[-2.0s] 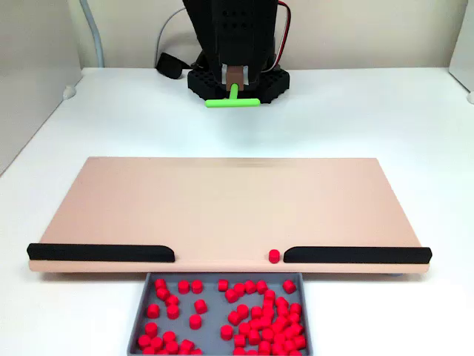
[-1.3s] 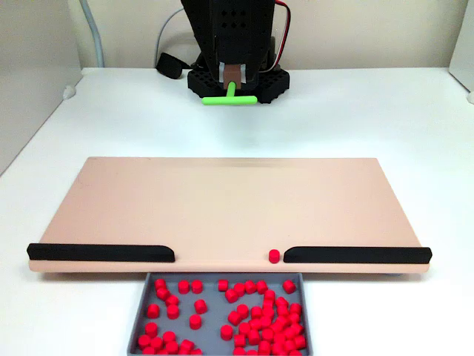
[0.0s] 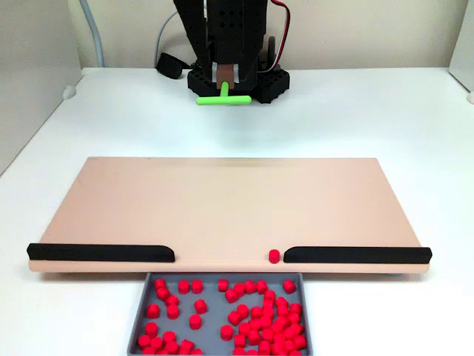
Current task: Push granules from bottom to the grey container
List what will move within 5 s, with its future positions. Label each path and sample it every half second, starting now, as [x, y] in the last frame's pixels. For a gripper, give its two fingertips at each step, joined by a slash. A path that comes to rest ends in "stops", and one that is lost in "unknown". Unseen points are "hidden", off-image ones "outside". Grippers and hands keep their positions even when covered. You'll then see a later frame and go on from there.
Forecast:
green T-shaped pusher with brown handle: [224, 87] [231, 87] [235, 87] [238, 129] [235, 170] [246, 192] [251, 202] [253, 205] [253, 205] [254, 207] [256, 212]
black robot gripper: [214, 76]/[237, 77] [219, 76]/[242, 76] [224, 76]/[246, 76] [226, 116]/[250, 116] [225, 155]/[248, 155] [235, 176]/[259, 177] [240, 183]/[265, 184] [241, 186]/[267, 187] [241, 186]/[267, 187] [242, 187]/[267, 188] [245, 192]/[270, 193]

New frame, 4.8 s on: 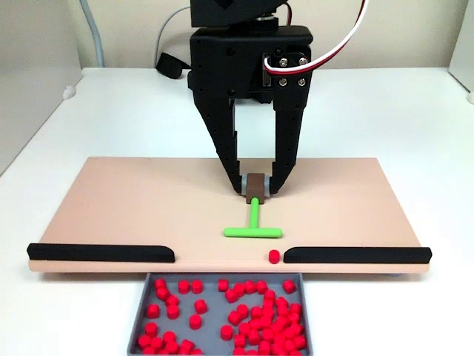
red cylindrical granule: [274, 256] [274, 256] [274, 256] [274, 256] [274, 262] [275, 286] stops
green T-shaped pusher with brown handle: [254, 208] [258, 218] [258, 220] [258, 221] [258, 223] [254, 227] [249, 230] [236, 240] [233, 234] [236, 167] [239, 110]
black robot gripper: [243, 188]/[268, 189] [247, 197]/[273, 199] [247, 199]/[273, 200] [246, 200]/[273, 201] [246, 201]/[272, 202] [242, 205]/[268, 206] [237, 209]/[264, 210] [223, 217]/[251, 219] [221, 211]/[249, 212] [224, 147]/[250, 148] [226, 98]/[250, 98]

